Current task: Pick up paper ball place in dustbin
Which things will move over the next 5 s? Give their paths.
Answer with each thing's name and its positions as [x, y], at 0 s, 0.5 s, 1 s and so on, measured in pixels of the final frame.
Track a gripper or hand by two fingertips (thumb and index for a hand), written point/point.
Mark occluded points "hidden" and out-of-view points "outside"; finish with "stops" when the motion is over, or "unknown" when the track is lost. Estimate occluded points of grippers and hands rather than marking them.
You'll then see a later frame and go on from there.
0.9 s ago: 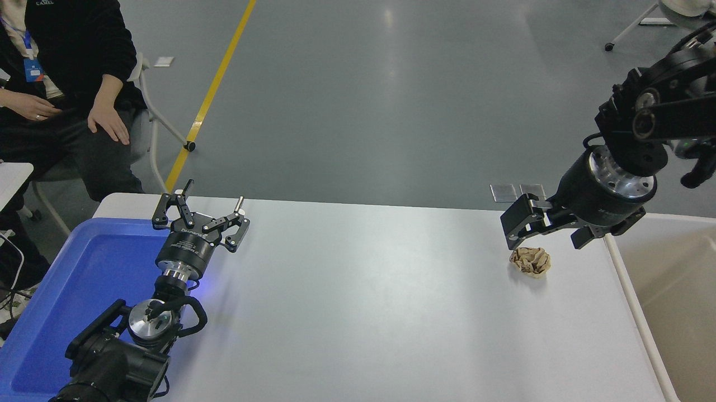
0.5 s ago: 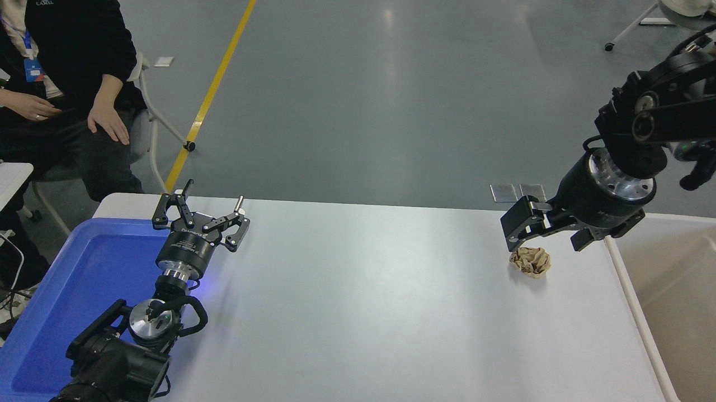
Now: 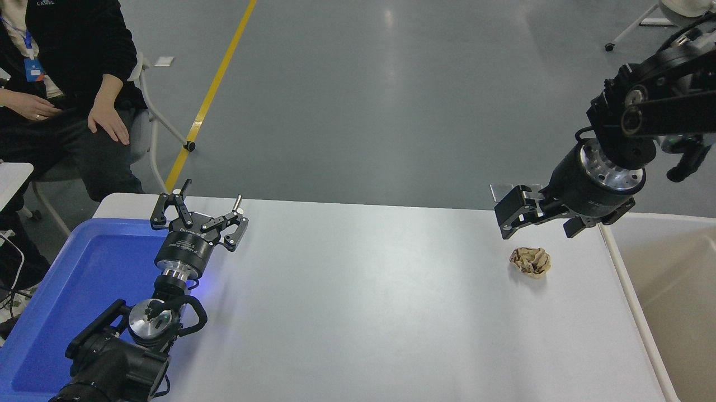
crumpled brown paper ball: [530, 261] [530, 261] [530, 261] [530, 261] [530, 261] [525, 256] [550, 233] [589, 194] [662, 123] hidden hidden
robot's right gripper: [508, 228]/[566, 227] [514, 166]/[564, 163] [529, 192]/[573, 188] [518, 237]/[559, 232] [516, 253]/[541, 251] [528, 255]/[528, 255] [555, 230]/[555, 230] [593, 187]/[593, 187] [648, 117]/[648, 117] outside outside

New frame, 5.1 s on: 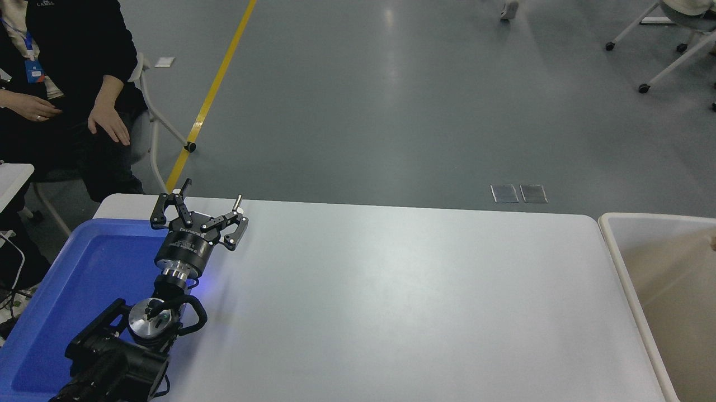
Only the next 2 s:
crumpled brown paper ball: hidden [703, 316] [657, 346] hidden hidden
human hand on the left: [54, 106]/[62, 111] [54, 106]/[62, 111] [52, 106]/[60, 111] [40, 103]/[50, 110] [35, 115]/[44, 121]
human hand on the right: [93, 133]/[116, 141] [93, 133]/[116, 141] [93, 133]/[116, 141] [82, 132]/[95, 141] [75, 144]/[88, 155]
robot's right gripper: outside outside outside [703, 227]/[695, 270] [609, 141]/[584, 181]

